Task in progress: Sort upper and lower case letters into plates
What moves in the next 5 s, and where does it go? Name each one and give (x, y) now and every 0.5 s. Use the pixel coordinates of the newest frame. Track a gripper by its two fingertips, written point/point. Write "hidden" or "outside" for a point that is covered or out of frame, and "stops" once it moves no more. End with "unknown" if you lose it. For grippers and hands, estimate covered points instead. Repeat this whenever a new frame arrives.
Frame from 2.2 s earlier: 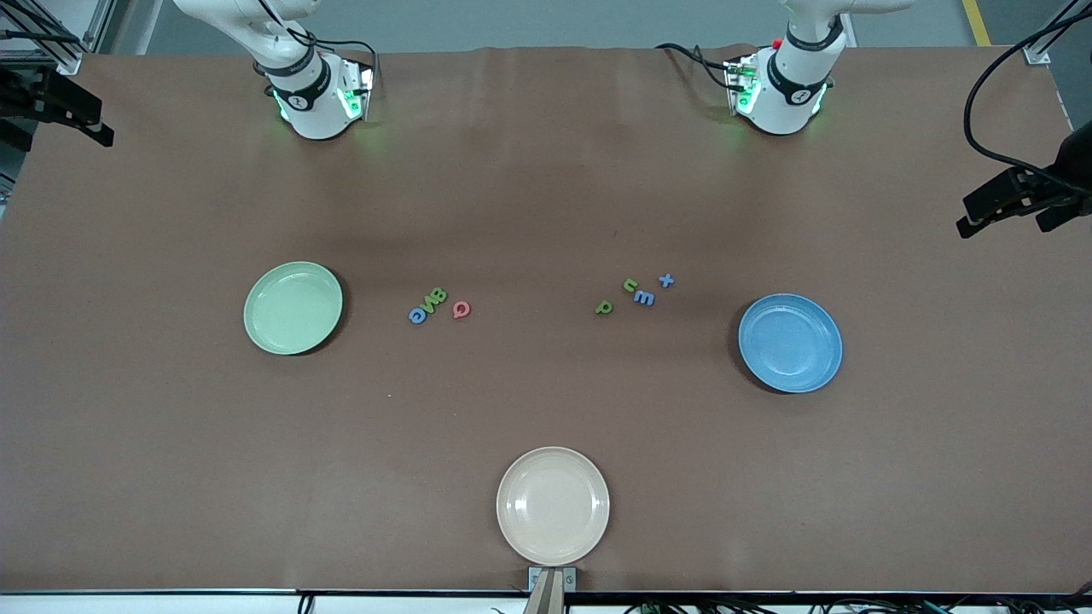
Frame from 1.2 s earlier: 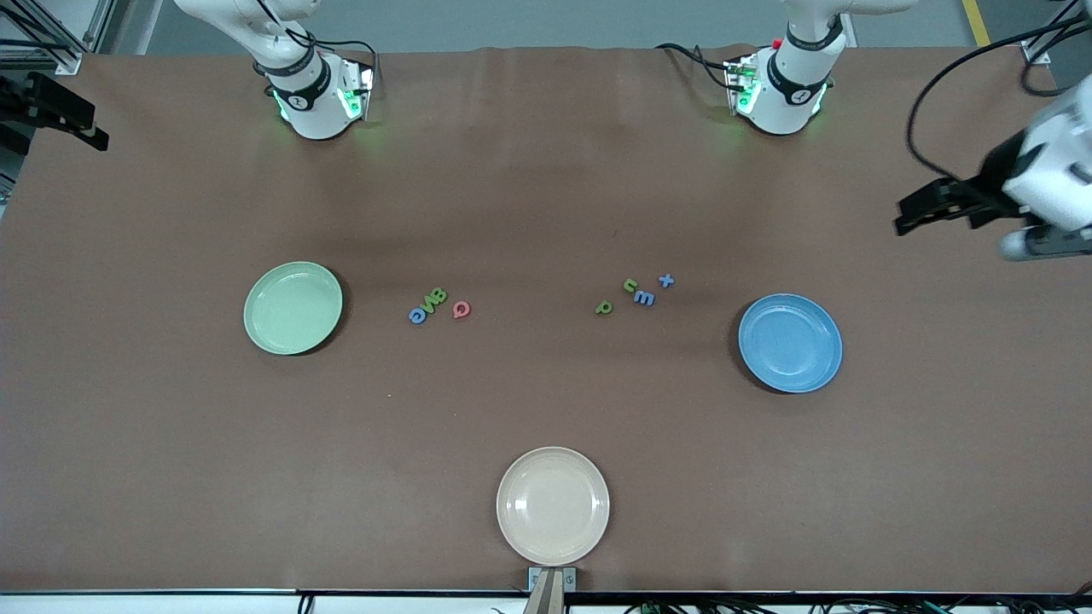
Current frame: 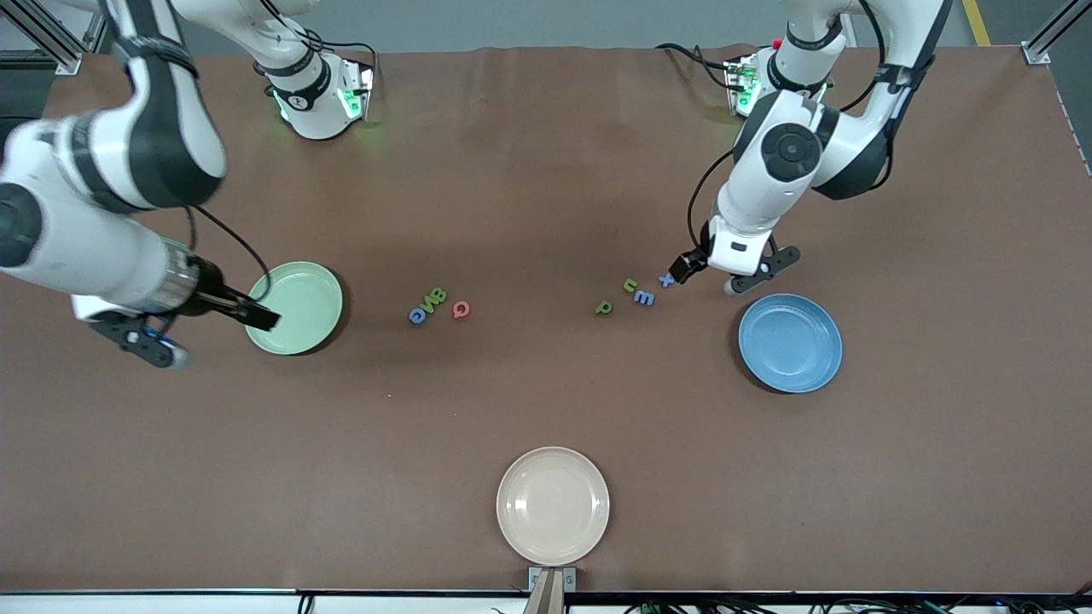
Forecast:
blue letter x: (667, 280) hidden hidden hidden hidden hidden hidden hidden hidden (792, 322) hidden
robot's left gripper: (682, 280)/(720, 258) (667, 286)/(705, 267) (657, 288)/(693, 270) (653, 283)/(684, 267) (654, 285)/(681, 272) (659, 285)/(671, 279) (661, 290)/(672, 284) (722, 310)/(734, 306) (788, 321)/(801, 319) (785, 321)/(798, 319) (782, 331)/(814, 326)
robot's right gripper: (226, 294)/(273, 319) (300, 305)/(339, 332) (388, 311)/(422, 339) (396, 312)/(425, 335) (408, 311)/(431, 329) (410, 311)/(429, 326) (415, 315)/(426, 324) (367, 315)/(379, 324) (306, 298)/(319, 306) (295, 291)/(308, 297) (284, 287)/(320, 304)

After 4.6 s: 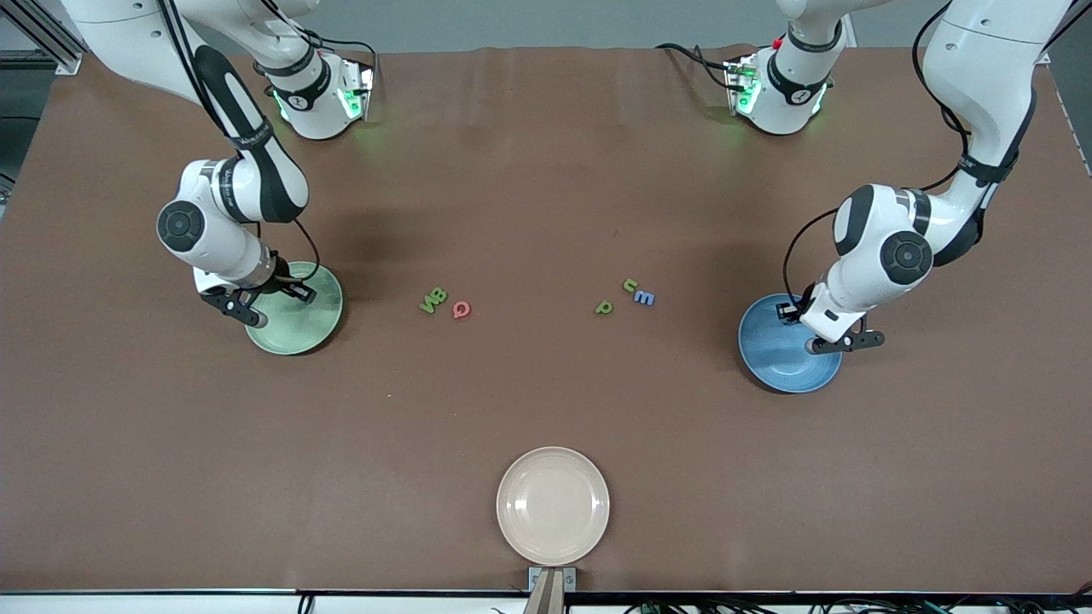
green letter N: (428, 305) (428, 305) (428, 305) hidden hidden hidden hidden hidden hidden hidden (287, 293)
robot's left gripper: (786, 321)/(799, 320) (779, 334)/(815, 327) (710, 330)/(739, 301) (648, 306)/(668, 270) (638, 302)/(655, 266) (641, 316)/(656, 279) (639, 310)/(650, 283) (640, 306)/(645, 292) (645, 315)/(649, 304) (715, 324)/(726, 316) (800, 332)/(813, 328)
robot's right gripper: (294, 290)/(310, 298) (287, 289)/(323, 308) (353, 291)/(392, 307) (400, 295)/(436, 310) (413, 302)/(434, 311) (415, 304)/(432, 312) (411, 306)/(425, 312) (322, 310)/(337, 314) (267, 297)/(282, 299) (268, 293)/(288, 297) (282, 289)/(321, 301)

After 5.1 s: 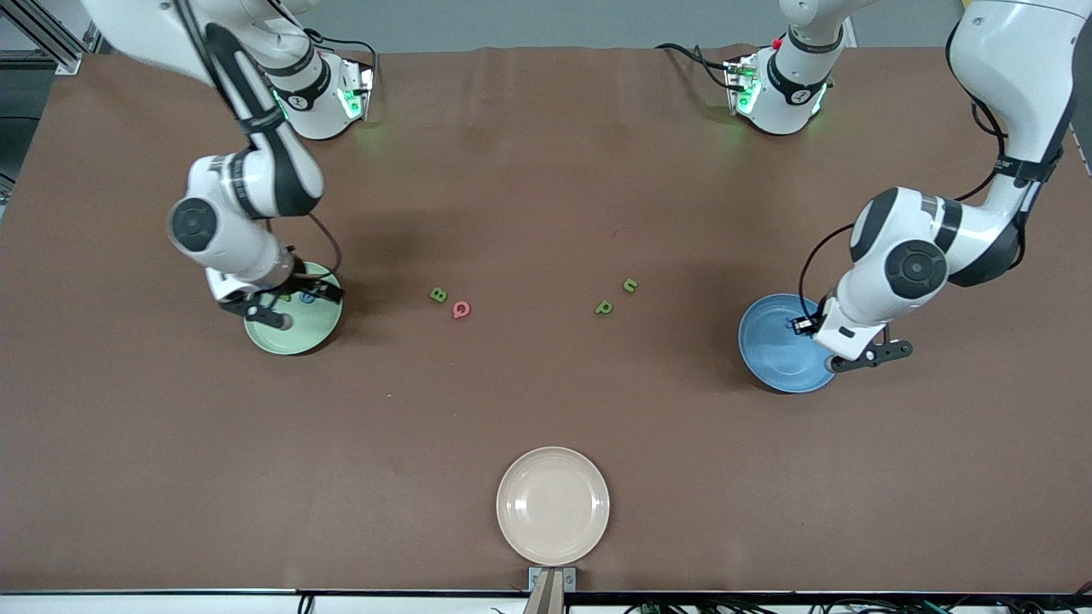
green letter B: (439, 295) (439, 295) (439, 295) (439, 295) (439, 295) hidden hidden hidden (322, 307) hidden (322, 309)
robot's left gripper: (808, 332)/(821, 328) (804, 335)/(818, 334) (800, 343)/(819, 342) (764, 339)/(812, 340) (672, 298)/(718, 307) (632, 267)/(670, 287) (621, 263)/(652, 286) (620, 268)/(646, 286) (617, 275)/(639, 290) (620, 278)/(637, 290) (624, 283)/(634, 290)
robot's right gripper: (301, 286)/(340, 299) (392, 268)/(431, 282) (427, 269)/(462, 284) (430, 280)/(455, 291) (433, 287)/(451, 296) (426, 295)/(439, 301) (344, 309)/(359, 315) (308, 302)/(323, 306) (310, 301)/(324, 306) (295, 294)/(334, 308) (377, 285)/(415, 308)

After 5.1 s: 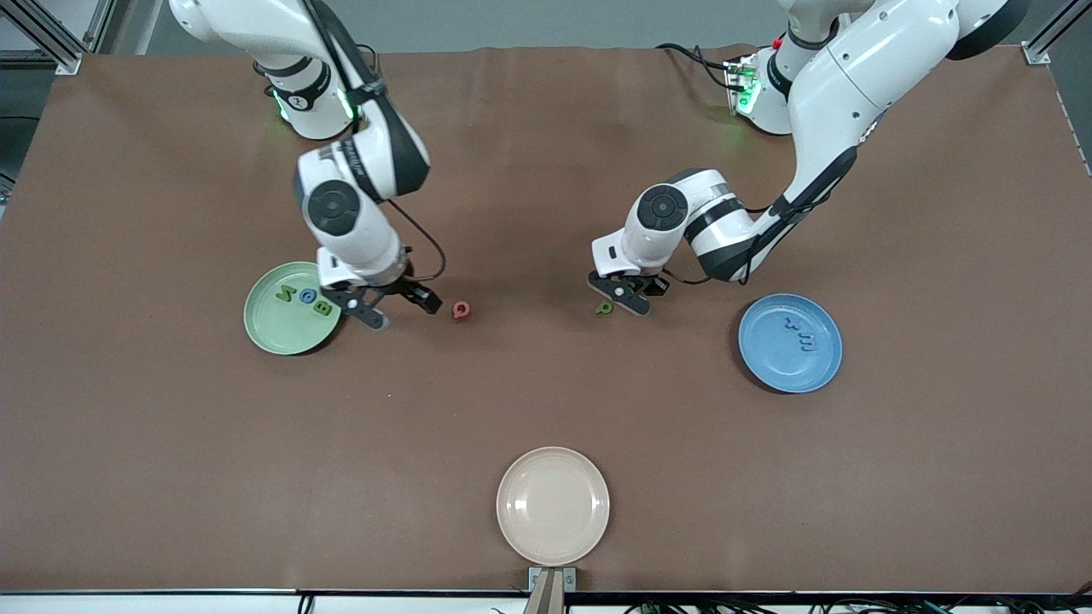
red letter Q: (461, 309) hidden hidden (461, 309) (451, 311) (388, 318) (298, 320) (291, 320) stops
green letter u: (630, 285) hidden hidden hidden hidden hidden hidden hidden (776, 333) stops
robot's left gripper: (624, 284)/(634, 290) (645, 297)/(657, 302) (727, 326)/(741, 329) (762, 331)/(776, 334) (762, 326)/(775, 330) (767, 326)/(781, 330) (753, 328)/(795, 345) (671, 301)/(711, 326) (618, 277)/(651, 307) (596, 284)/(627, 314) (595, 296)/(622, 321)
robot's right gripper: (395, 285)/(432, 308) (432, 300)/(467, 321) (445, 305)/(469, 320) (452, 302)/(473, 316) (457, 306)/(470, 314) (386, 315)/(401, 323) (275, 313)/(290, 317) (275, 313)/(290, 316) (272, 311)/(297, 317) (240, 313)/(282, 319) (141, 303)/(195, 307)

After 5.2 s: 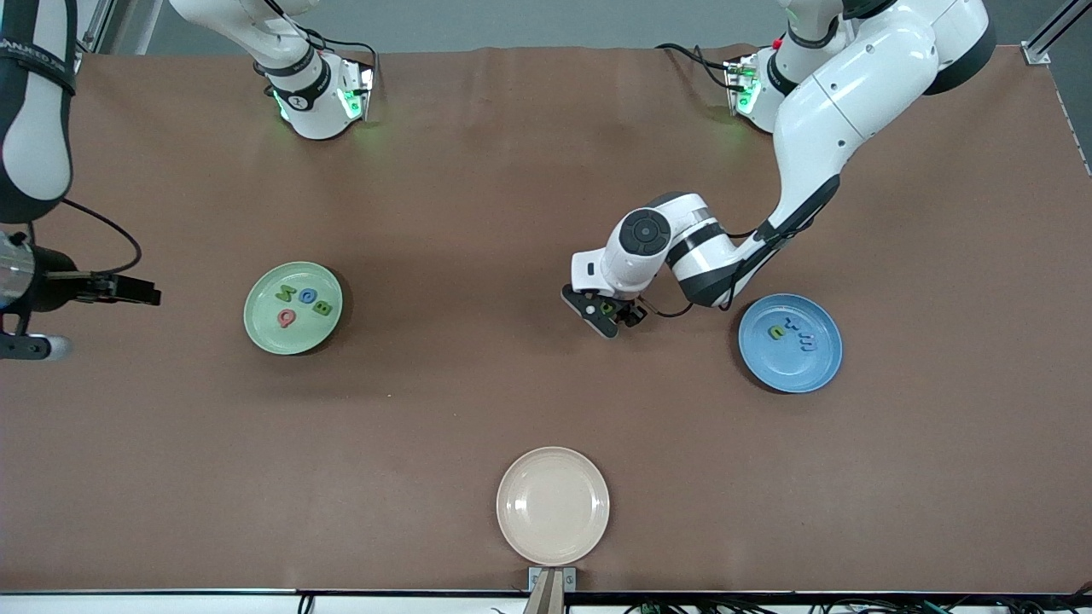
green letter p: (604, 307) (604, 307) (604, 307) (610, 311) hidden hidden hidden hidden hidden hidden (787, 355)
robot's left gripper: (595, 298)/(618, 319) (595, 302)/(614, 319) (599, 308)/(611, 318) (601, 309)/(611, 316) (640, 323)/(652, 330) (747, 358)/(761, 361) (784, 351)/(798, 352) (782, 353)/(796, 355) (785, 358)/(804, 361) (794, 359)/(842, 368) (803, 360)/(852, 368)
robot's right gripper: (97, 297)/(157, 299) (48, 294)/(113, 296) (72, 278)/(135, 282) (50, 269)/(114, 270) (46, 254)/(114, 252) (41, 234)/(110, 231) (28, 175)/(99, 171) (13, 159)/(87, 154) (8, 153)/(86, 148) (13, 150)/(90, 145) (16, 148)/(92, 144)

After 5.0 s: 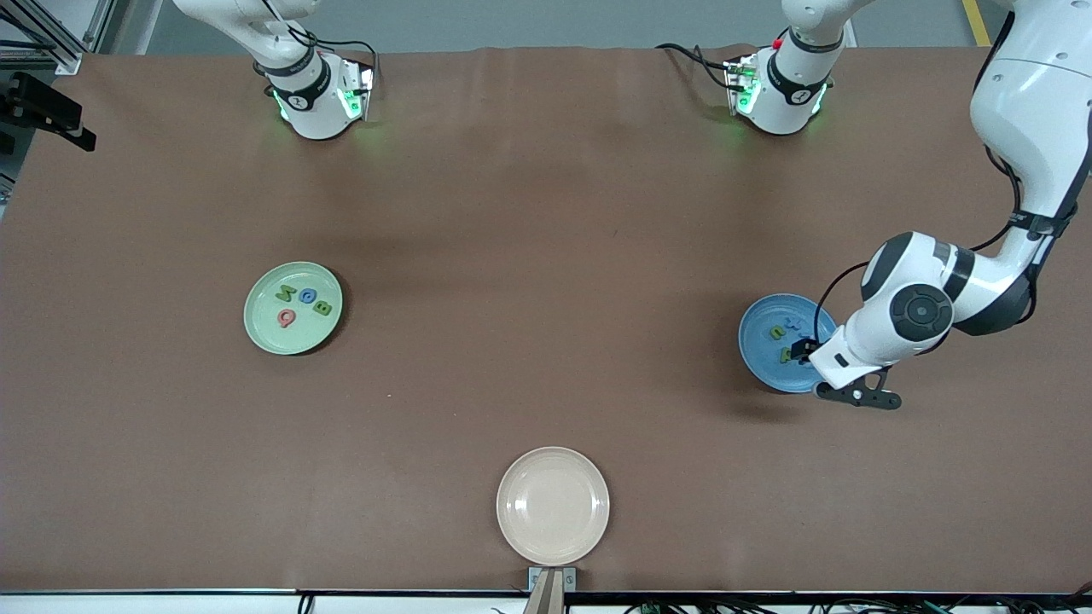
robot's left gripper: (804, 360)/(853, 368) (803, 351)/(853, 358) (791, 343)/(840, 348) (804, 344)/(856, 349) (880, 303)/(938, 310) (942, 221)/(1016, 230) (938, 211)/(1020, 223) (957, 250)/(1038, 260) (966, 257)/(1045, 266) stops

